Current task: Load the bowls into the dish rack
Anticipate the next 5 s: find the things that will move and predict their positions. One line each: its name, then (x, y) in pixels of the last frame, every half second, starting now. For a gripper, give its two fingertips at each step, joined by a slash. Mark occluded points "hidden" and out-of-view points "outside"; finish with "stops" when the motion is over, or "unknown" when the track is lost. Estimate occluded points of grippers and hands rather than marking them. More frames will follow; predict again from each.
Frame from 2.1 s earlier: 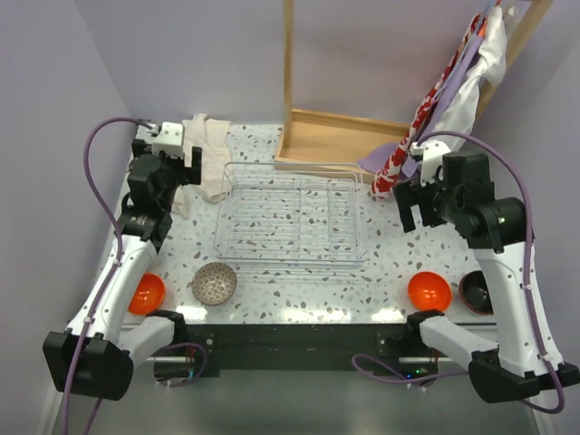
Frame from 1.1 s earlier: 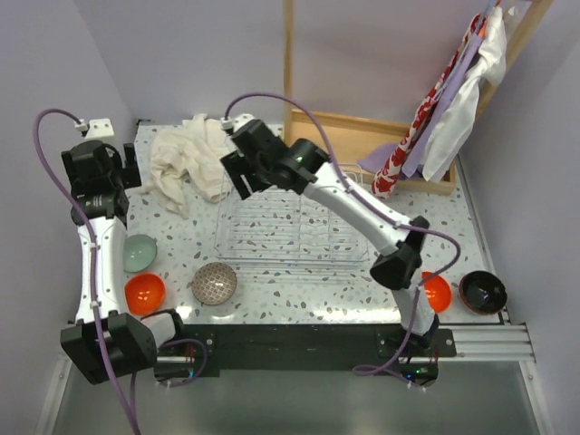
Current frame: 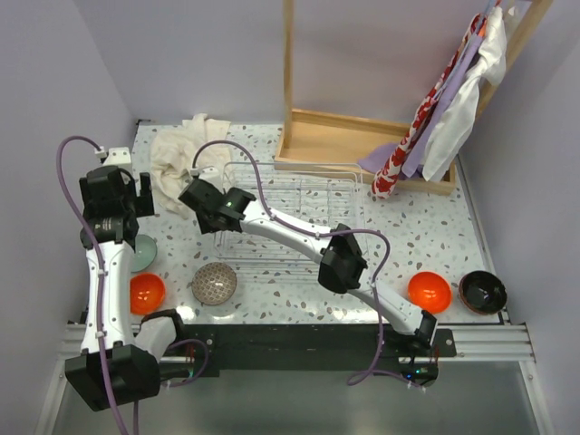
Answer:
wire dish rack: (292, 216) (296, 212) (306, 209) (319, 220) (304, 234) (305, 234) (316, 235) (317, 239) (312, 227) stops
brown patterned bowl: (214, 283) (214, 283) (214, 283) (213, 284) (208, 290) (202, 297) stops
robot's left gripper: (101, 205)/(139, 201) (107, 207)/(145, 203) (114, 204)/(152, 201) (121, 203)/(158, 201) (126, 208)/(163, 207) (139, 215)/(174, 215) (144, 212)/(178, 213) (149, 210)/(183, 212) (161, 210)/(192, 216) (166, 201)/(196, 216) (119, 179)/(155, 181)
robot's right gripper: (208, 224)/(220, 220) (222, 222)/(223, 222) (235, 222)/(236, 221) (264, 249)/(265, 249) (270, 289)/(270, 288) (298, 292)/(298, 291) (324, 298)/(324, 297) (334, 299)/(334, 298) (325, 284)/(325, 282) (313, 268)/(320, 238) (261, 290)/(253, 260)

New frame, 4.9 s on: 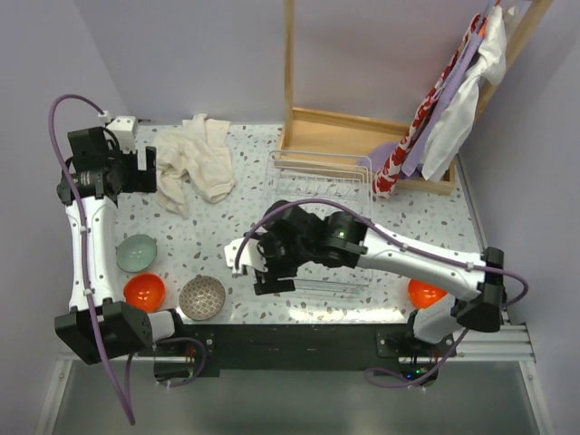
pale green bowl: (137, 253) (137, 253) (137, 253) (137, 253) (137, 253) (137, 253) (137, 253) (137, 253) (137, 253) (134, 251) (130, 211)
robot's left gripper: (118, 177)/(155, 180) (97, 173)/(135, 167) (89, 171)/(129, 165) (90, 174)/(130, 168) (128, 219)/(146, 222) (136, 250)/(150, 254) (140, 251)/(154, 253) (147, 248)/(159, 250) (150, 246)/(160, 248) (153, 254)/(158, 254) (149, 229)/(149, 229)
robot's right gripper: (265, 288)/(258, 257) (235, 316)/(223, 299) (223, 324)/(215, 313) (217, 321)/(209, 311) (224, 281)/(222, 257) (237, 243)/(243, 218) (235, 239)/(244, 214) (233, 233)/(242, 210) (235, 231)/(245, 209) (239, 232)/(249, 209) (256, 220)/(268, 195)

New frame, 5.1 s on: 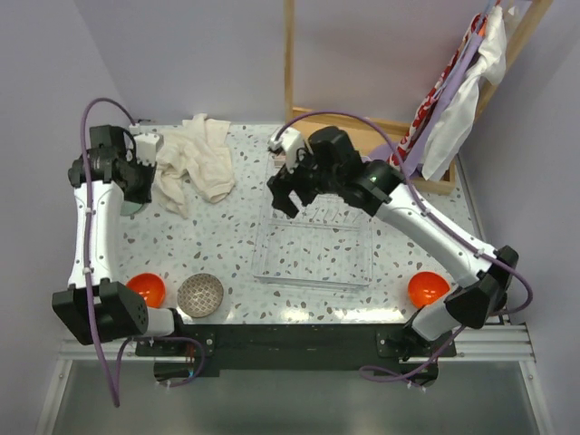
pale green bowl: (130, 198) (240, 179) (309, 201) (338, 224) (338, 232) (331, 230) (322, 232) (310, 237) stops
robot's left gripper: (150, 199)/(150, 199) (245, 184)/(245, 184) (313, 208)/(313, 208) (337, 222)/(337, 222) (332, 236)/(332, 236) (325, 225)/(325, 225) (305, 228)/(310, 225) (288, 217)/(299, 217) (228, 249)/(234, 266) (207, 282)/(210, 301) (213, 288)/(213, 309)
robot's right gripper: (274, 204)/(291, 180) (330, 202)/(354, 186) (362, 203)/(388, 192) (369, 209)/(394, 196) (371, 210)/(396, 196) (370, 210)/(395, 196) (369, 211)/(394, 197) (367, 212)/(392, 199) (371, 213)/(395, 197) (369, 215)/(392, 198) (369, 217)/(392, 200)

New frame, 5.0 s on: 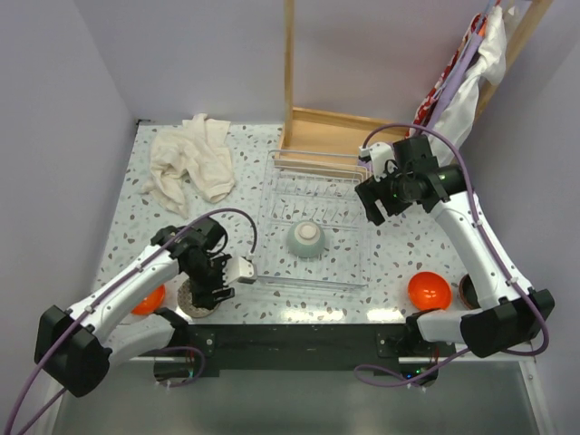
brown patterned bowl: (200, 295) (200, 295) (200, 294) (200, 292) (199, 285) (203, 271) hidden (304, 199) (335, 214) (336, 227) (327, 233)
robot's left gripper: (213, 287)/(213, 308) (219, 289)/(220, 312) (215, 284)/(220, 304) (218, 282)/(223, 305) (211, 280)/(217, 299) (210, 281)/(210, 281) (253, 201)/(253, 201) (317, 223)/(317, 223) (331, 223)/(331, 223) (329, 234)/(329, 234) (321, 236)/(321, 236)
robot's right gripper: (369, 217)/(392, 200) (369, 219)/(392, 202) (370, 222)/(393, 205) (369, 222)/(392, 205) (370, 222)/(392, 205) (368, 220)/(390, 203) (367, 217)/(390, 201) (361, 206)/(386, 199) (362, 212)/(384, 206) (368, 223)/(378, 219) (358, 243)/(358, 243)

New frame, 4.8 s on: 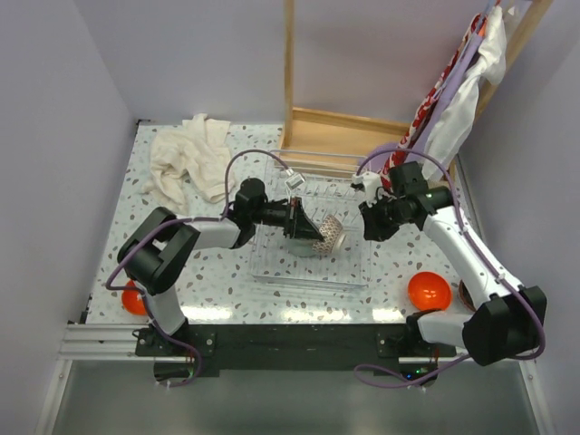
wire dish rack: (313, 220) (313, 220) (313, 220) (311, 219) (306, 218) (303, 216) (302, 216) (298, 216) (298, 216) (297, 216) (292, 216)
pale green bowl: (304, 237) (291, 236) (289, 235) (286, 233) (280, 231) (277, 230) (273, 229) (268, 228) (266, 230) (264, 231) (261, 229)
brown patterned bowl: (329, 235) (323, 230) (318, 227) (313, 225) (305, 223) (305, 224) (305, 226) (297, 226) (279, 231) (276, 231) (272, 229)
robot's left gripper: (324, 237)/(324, 237) (318, 231)/(318, 231) (311, 226)/(312, 228) (299, 219)/(305, 224) (259, 194)/(270, 201) (243, 199)/(256, 207) (241, 205)/(255, 213) (240, 213)/(253, 220) (234, 211)/(247, 217) (229, 207)/(243, 213) (236, 208)/(236, 208)
robot's right gripper: (365, 237)/(366, 236) (352, 248)/(352, 248) (337, 243)/(337, 243) (332, 235)/(332, 235) (324, 228)/(324, 228) (319, 233)/(323, 225) (321, 240)/(328, 224) (303, 228)/(307, 215) (275, 234)/(276, 220) (279, 232)/(281, 219) (295, 226)/(295, 226)

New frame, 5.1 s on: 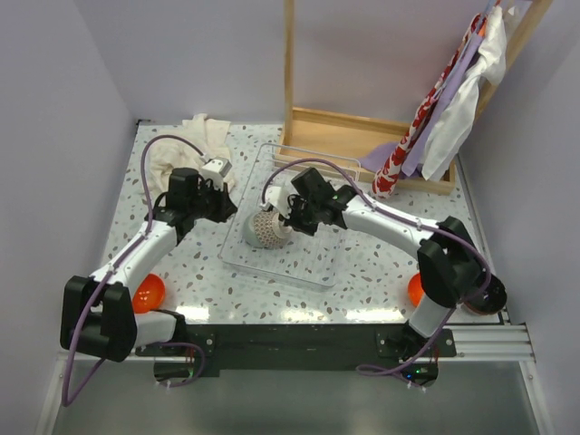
orange bowl: (144, 294) (144, 294) (144, 294) (144, 294) (144, 294) (144, 294) (144, 294) (146, 292) (146, 254) (218, 203) (291, 208)
robot's left gripper: (236, 208)/(236, 208) (236, 208)/(236, 208) (237, 209)/(237, 209) (236, 210)/(239, 211) (208, 168)/(224, 175) (163, 249)/(179, 259) (158, 279)/(172, 287) (158, 284)/(170, 291) (161, 280)/(161, 281) (210, 193)/(210, 193) (292, 213)/(292, 213)
robot's right gripper: (295, 228)/(295, 228) (284, 217)/(284, 217) (270, 220)/(270, 220) (261, 223)/(261, 223) (297, 210)/(305, 190) (320, 218)/(332, 198) (321, 220)/(332, 200) (322, 219)/(334, 199) (323, 216)/(334, 196) (345, 206)/(359, 194) (348, 210)/(351, 207)

